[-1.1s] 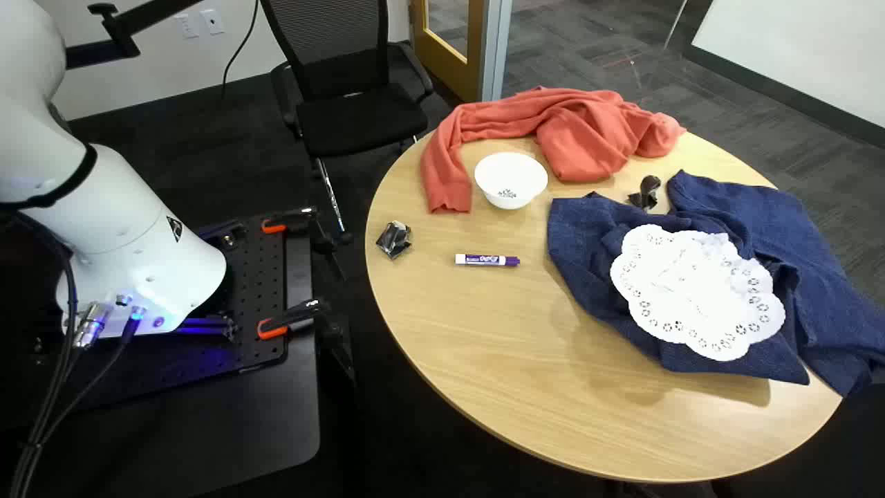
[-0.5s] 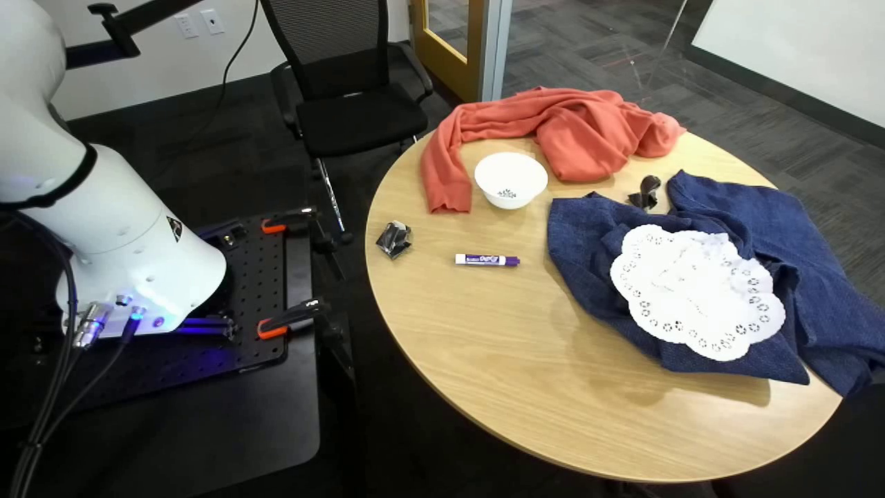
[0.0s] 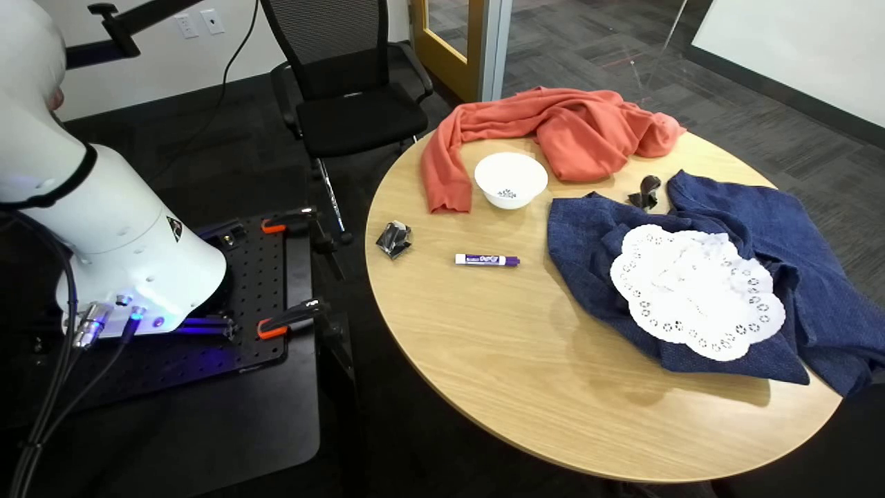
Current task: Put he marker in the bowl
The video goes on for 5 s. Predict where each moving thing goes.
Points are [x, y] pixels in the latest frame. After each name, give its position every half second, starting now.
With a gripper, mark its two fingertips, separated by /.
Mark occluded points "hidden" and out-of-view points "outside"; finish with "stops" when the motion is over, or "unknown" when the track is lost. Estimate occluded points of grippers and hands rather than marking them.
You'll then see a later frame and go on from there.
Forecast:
gripper: outside outside [502, 97]/[480, 65] [496, 181]/[478, 145] [497, 227]/[484, 190] [496, 232]/[483, 195] [496, 248]/[483, 212] [487, 266]/[476, 230] [488, 277]/[478, 241] [490, 277]/[483, 253] [489, 270]/[487, 263]

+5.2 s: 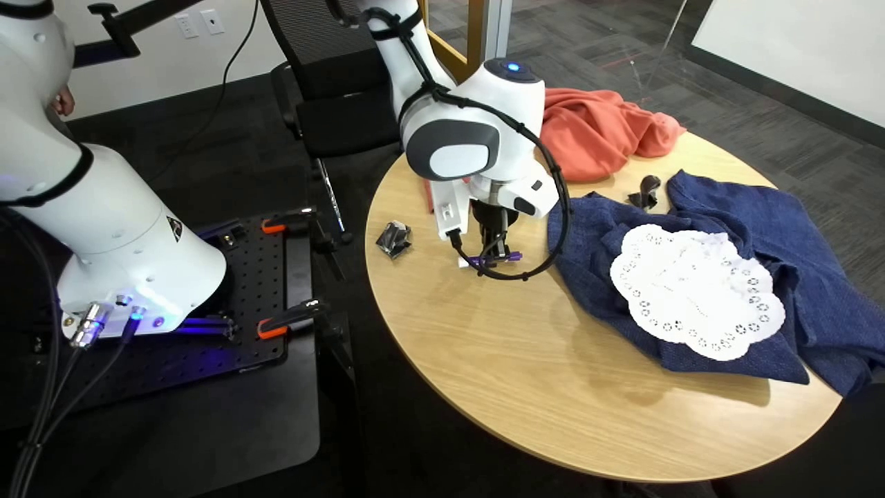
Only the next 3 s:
purple and white marker: [489, 259] [503, 204] [502, 157] [514, 153] [527, 155] [523, 165] [521, 172]
gripper: [491, 266]/[489, 258] [507, 211]/[503, 204] [506, 162]/[501, 156] [512, 147]/[507, 142] [530, 160]/[525, 155] [532, 170]/[527, 165] [540, 169]/[521, 153]

